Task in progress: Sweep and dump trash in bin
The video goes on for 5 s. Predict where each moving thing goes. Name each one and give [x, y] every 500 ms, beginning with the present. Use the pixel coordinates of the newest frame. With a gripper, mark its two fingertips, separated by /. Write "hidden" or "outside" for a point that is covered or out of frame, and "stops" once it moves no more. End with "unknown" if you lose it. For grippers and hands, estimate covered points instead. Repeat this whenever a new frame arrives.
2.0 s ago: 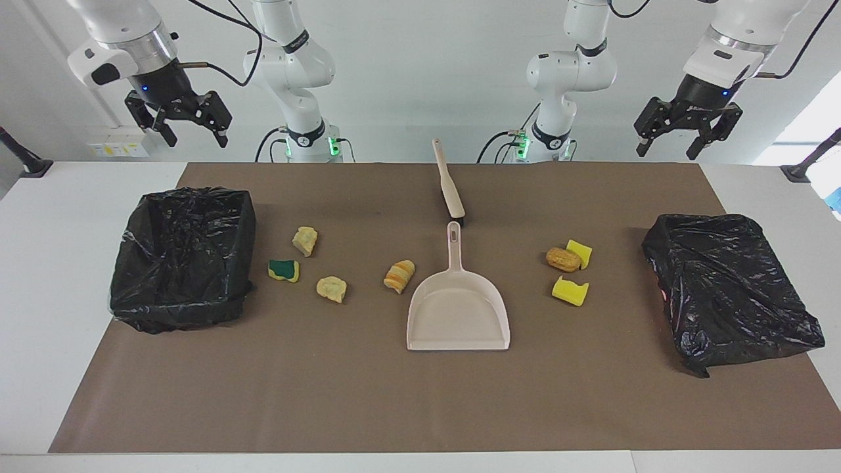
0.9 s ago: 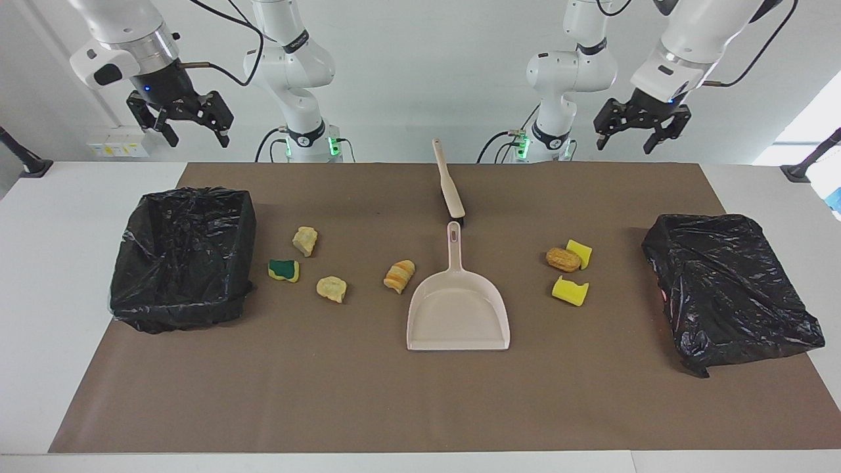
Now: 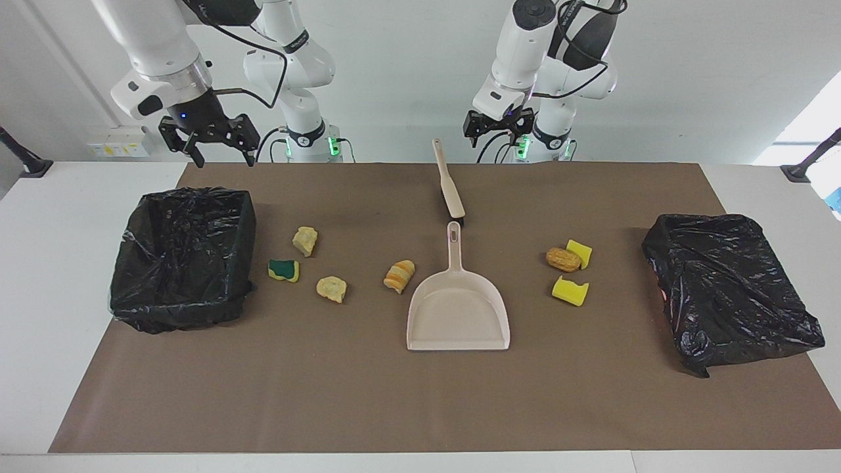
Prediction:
beige hand brush: [449, 184] [449, 184] [449, 184] [449, 184] [449, 185] [453, 187] [493, 188] [573, 200] [638, 224] [631, 229] [631, 229]
robot's left gripper: [475, 145]/[511, 144] [441, 153]/[473, 151] [426, 159]/[456, 157] [427, 164]/[456, 161] [432, 166]/[451, 164] [438, 166]/[446, 165] [470, 161]/[480, 161] [562, 168]/[572, 167] [624, 194]/[633, 193] [618, 201]/[627, 200] [617, 201]/[627, 200]
robot's right gripper: [203, 164]/[249, 163] [234, 192]/[279, 190] [255, 217]/[298, 214] [258, 220]/[300, 217] [262, 222]/[305, 218] [270, 225]/[312, 222] [292, 239]/[334, 237] [360, 249]/[400, 250] [428, 256]/[463, 259] [442, 256]/[468, 257] [447, 255]/[459, 255]

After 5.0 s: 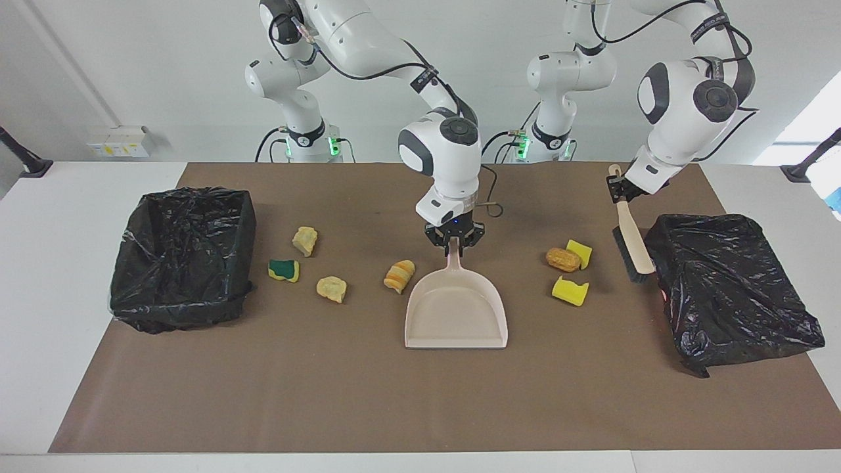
beige hand brush: [631, 229] [624, 227] [606, 233] [571, 237] [526, 234] [492, 225] [522, 225] [575, 248] [585, 257] [565, 246] [533, 247]
beige dustpan: [455, 300] [465, 294] [456, 279] [445, 270] [439, 268] [437, 268] [436, 267] [436, 267] [435, 267] [426, 263] [432, 256]
brown bread roll: [562, 259] [562, 259] [562, 259] [548, 269] [508, 272] [483, 270] [500, 268] [518, 262] [518, 260] [517, 260] [501, 256]
small yellow sponge piece: [578, 252] [578, 252] [578, 252] [551, 257] [507, 256] [484, 254] [507, 254] [540, 266] [548, 269] [547, 269] [517, 265]
large yellow sponge piece: [569, 292] [569, 292] [569, 292] [556, 296] [534, 301] [530, 302] [530, 302] [530, 302] [530, 302] [529, 302] [521, 305]
robot's left gripper: [617, 201]/[627, 200] [610, 201]/[620, 200] [592, 210]/[600, 208] [555, 211]/[564, 210] [512, 211]/[521, 210] [478, 197]/[487, 198] [499, 193]/[508, 193] [553, 221]/[562, 220] [564, 229]/[573, 228] [552, 222]/[561, 220] [519, 222]/[528, 221]
robot's right gripper: [447, 255]/[459, 255] [435, 248]/[446, 244] [414, 249]/[421, 241] [397, 256]/[401, 247] [390, 258]/[393, 248] [390, 258]/[393, 247] [390, 257]/[393, 247] [390, 257]/[393, 247] [388, 257]/[391, 247] [382, 255]/[384, 245] [389, 251]/[391, 241]

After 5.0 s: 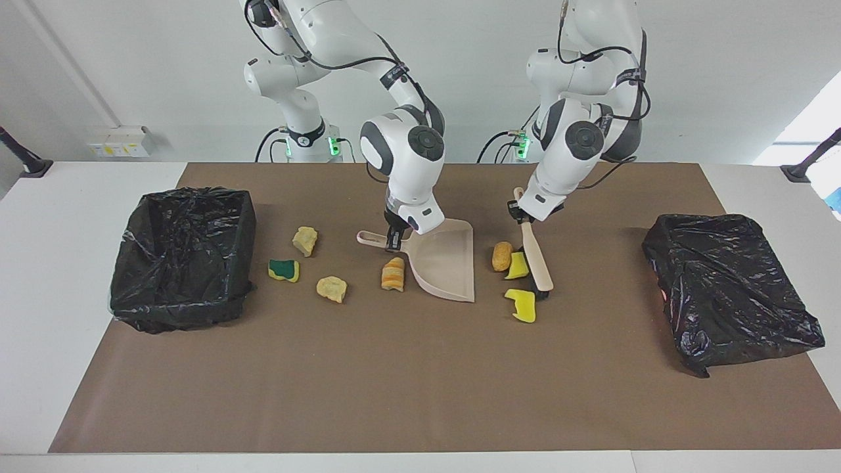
beige hand brush: [534, 247] [501, 237] [493, 223] [544, 256] [541, 276] [509, 255] [486, 236] [488, 230] [512, 221] [519, 204] [478, 201]
beige dustpan: [432, 256] [435, 255] [435, 255] [435, 255] [435, 255] [435, 255] [435, 255] [429, 255] [410, 254] [353, 244] [255, 231]
brown bread roll: [502, 256] [469, 245] [453, 238] [451, 236] [451, 236] [451, 236] [450, 236] [444, 237] [424, 235] [370, 222] [277, 206]
small yellow sponge piece: [518, 265] [484, 253] [470, 243] [467, 242] [467, 242] [467, 242] [464, 240] [458, 240] [440, 238] [389, 225] [298, 211]
large yellow sponge piece: [522, 305] [510, 301] [509, 300] [509, 300] [509, 300] [483, 284] [440, 266] [425, 264] [406, 264] [351, 257] [254, 244]
robot's left gripper: [520, 223]/[529, 222] [480, 207]/[489, 207] [482, 191]/[492, 192] [546, 224]/[557, 226] [545, 249]/[556, 252] [515, 225]/[524, 228] [488, 202]/[497, 205] [481, 199]/[489, 200] [512, 192]/[522, 193] [516, 168]/[526, 168] [463, 168]/[472, 168]
robot's right gripper: [389, 251]/[391, 241] [391, 250]/[393, 240] [391, 250]/[393, 240] [391, 250]/[393, 240] [391, 250]/[393, 240] [391, 250]/[393, 240] [391, 250]/[392, 240] [384, 252]/[386, 242] [371, 256]/[372, 246] [298, 249]/[299, 237] [195, 240]/[197, 227]

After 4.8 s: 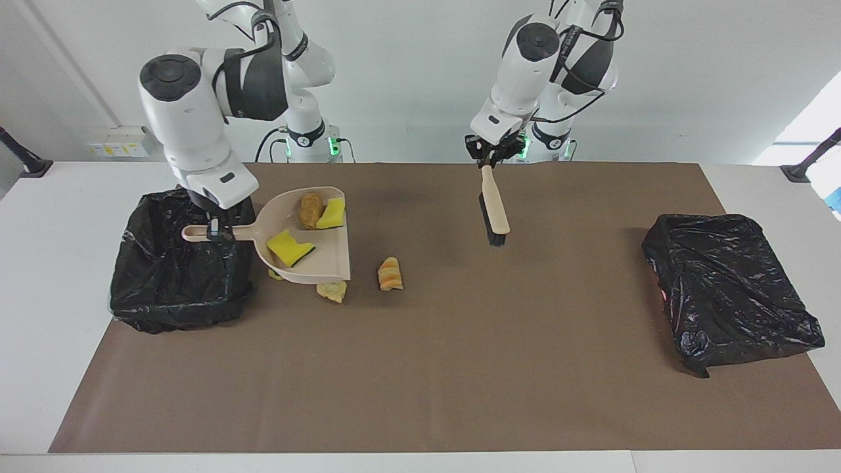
beige hand brush: [491, 197] [447, 209] [435, 201] [431, 200] [431, 198] [431, 198] [431, 198] [431, 198] [431, 198] [431, 198] hidden
beige dustpan: [290, 234] [179, 225] [126, 232] [113, 224] [88, 205] [111, 210] [175, 234] [243, 265] [303, 296] [370, 320] [423, 343]
brown bread roll: [310, 209] [205, 200] [166, 213] [195, 229] [223, 215] [225, 213] hidden [225, 213] stops
small yellow sponge piece: [331, 213] [226, 206] [182, 224] [205, 245] [208, 246] [208, 246] hidden [208, 246] stops
large yellow sponge piece: [289, 247] [179, 237] [130, 243] [158, 241] [172, 244] [172, 244] hidden [172, 244] stops
robot's left gripper: [480, 166]/[490, 166] [435, 182]/[444, 182] [426, 177]/[434, 177] [423, 178]/[431, 178] [419, 180]/[441, 179] [444, 192]/[476, 187] [515, 209]/[548, 203] [566, 188]/[605, 186] [615, 163]/[655, 162] [631, 171]/[674, 169] [641, 202]/[684, 200]
robot's right gripper: [229, 242]/[231, 230] [112, 228]/[115, 215] [54, 220]/[59, 207] [47, 205]/[52, 192] [12, 175]/[17, 162] [25, 181]/[31, 168] [108, 209]/[117, 199] [197, 219]/[211, 212] [288, 243]/[302, 240] [359, 264]/[372, 262] [417, 292]/[430, 293]

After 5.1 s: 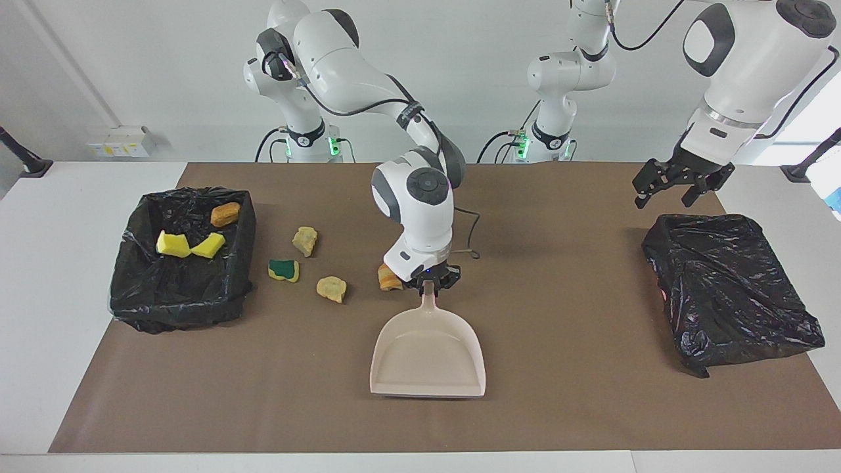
beige hand brush: hidden hidden hidden [431, 198] [431, 198] [431, 198] [431, 198] [430, 198] [413, 195] [354, 208] [294, 223]
beige dustpan: [428, 346] [433, 349] [435, 351] [435, 351] [435, 351] [435, 351] [435, 351] [434, 351] [445, 349] [478, 343] [493, 292]
robot's left gripper: [642, 205]/[686, 203] [642, 210]/[687, 209] [638, 220]/[684, 220] [588, 245]/[635, 248] [489, 277]/[532, 282] [450, 278]/[491, 285] [418, 288]/[456, 293] [426, 291]/[452, 294] [440, 286]/[453, 287] [493, 277]/[507, 280] [532, 235]/[543, 243]
robot's right gripper: [422, 294]/[435, 295] [419, 290]/[447, 291] [404, 244]/[442, 245] [405, 198]/[439, 198] [411, 175]/[435, 174] [412, 173]/[434, 173] [417, 174]/[438, 173] [424, 175]/[432, 174] [412, 167]/[420, 167] [359, 176]/[368, 178] [303, 190]/[312, 193]

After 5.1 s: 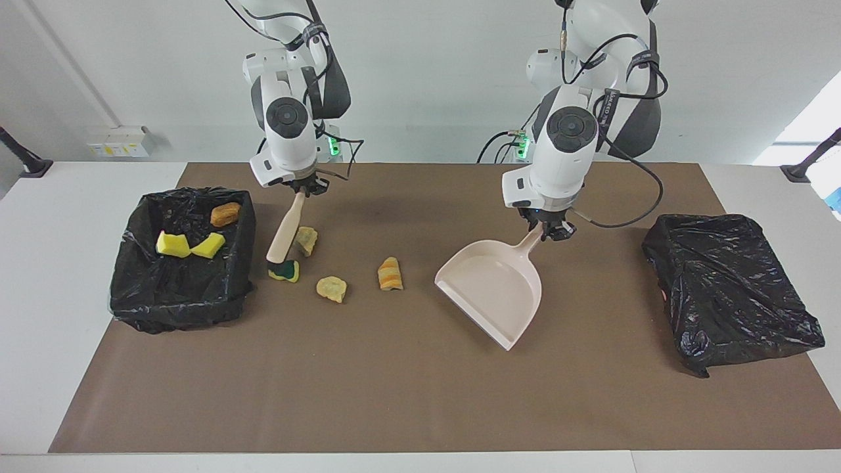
beige hand brush: [286, 225] [286, 238] [339, 244] [386, 244] [414, 241] [386, 240] [314, 225] [318, 205] [353, 221] [381, 236] [379, 255]
beige dustpan: [494, 285] [486, 258] [481, 261] stops
striped croissant piece: [390, 275] [390, 275] [390, 275] [423, 264] [449, 255] stops
green and yellow sponge piece: [282, 271] [288, 272] [338, 277] [391, 277] [425, 276] [420, 278] [417, 280] [417, 280] [417, 280] [431, 278] [444, 276]
pale yellow food scrap: [305, 240] [306, 240] [338, 234] [339, 235] [339, 236] [339, 236] [339, 236] [339, 236] [354, 247] [388, 266] [415, 280]
pale yellow food scrap: [331, 289] [331, 289] [352, 299] [361, 304] stops
robot's left gripper: [534, 230]/[544, 237] [536, 222]/[543, 231] [532, 231]/[537, 241] [531, 231]/[536, 240] [527, 229]/[532, 239] stops
robot's right gripper: [299, 192]/[308, 195] [295, 207]/[304, 210] [341, 213]/[350, 215] [379, 226]/[388, 226] [418, 213]/[427, 211] [377, 207]/[386, 205] [311, 194]/[321, 195] [332, 172]/[340, 176] [369, 193]/[376, 197] [403, 220]/[412, 223] [379, 217]/[389, 217]

